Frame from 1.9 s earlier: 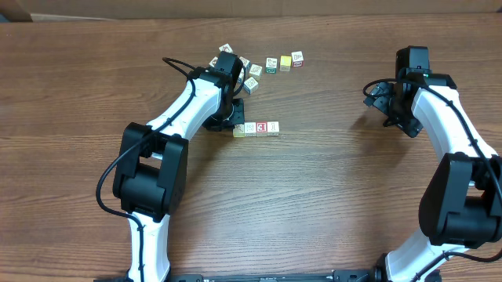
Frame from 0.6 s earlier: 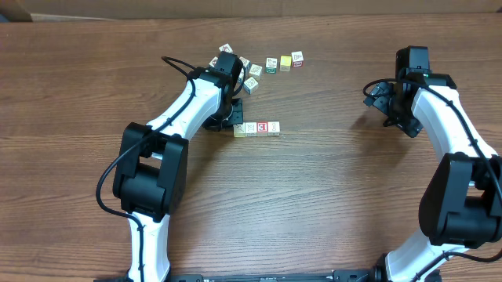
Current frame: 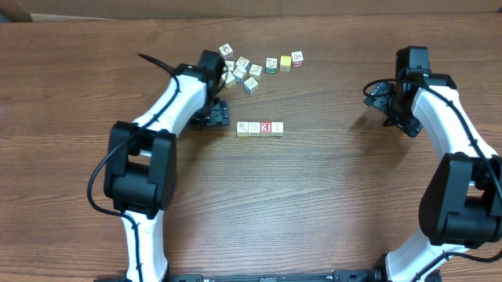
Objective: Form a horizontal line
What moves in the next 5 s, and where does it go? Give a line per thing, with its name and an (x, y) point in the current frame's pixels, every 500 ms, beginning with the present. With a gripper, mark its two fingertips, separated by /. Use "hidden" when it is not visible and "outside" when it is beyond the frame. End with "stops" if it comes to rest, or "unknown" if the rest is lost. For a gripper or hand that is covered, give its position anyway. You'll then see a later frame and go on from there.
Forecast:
robot's left gripper: (181, 127)/(215, 123) (177, 127)/(198, 122) (191, 111)/(193, 111) (174, 121)/(207, 112) (156, 133)/(190, 120) (122, 134)/(156, 115) stops

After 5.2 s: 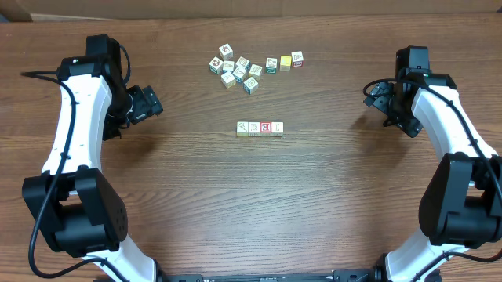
robot's left gripper: (122, 133)/(156, 114) (98, 118)/(138, 95) (111, 138)/(148, 116) (132, 154)/(163, 136) (142, 174)/(172, 160) (146, 187)/(176, 174) (143, 193)/(175, 182) (140, 172)/(177, 168) (137, 165)/(178, 166) stops

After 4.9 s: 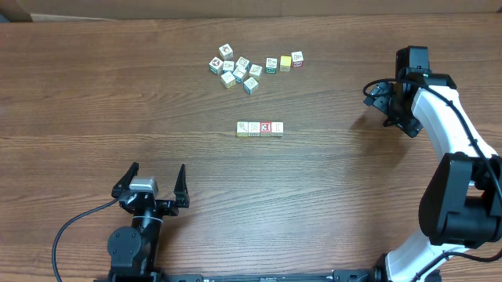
robot's right gripper: (374, 104)/(405, 125) (374, 104)/(405, 125) (374, 104)/(405, 125) (352, 72)/(390, 91) (380, 96)/(422, 113) (394, 166)/(431, 179) (391, 164)/(427, 167) (382, 152)/(432, 144) (357, 156)/(399, 150) (354, 159)/(395, 154) (354, 159)/(395, 154)

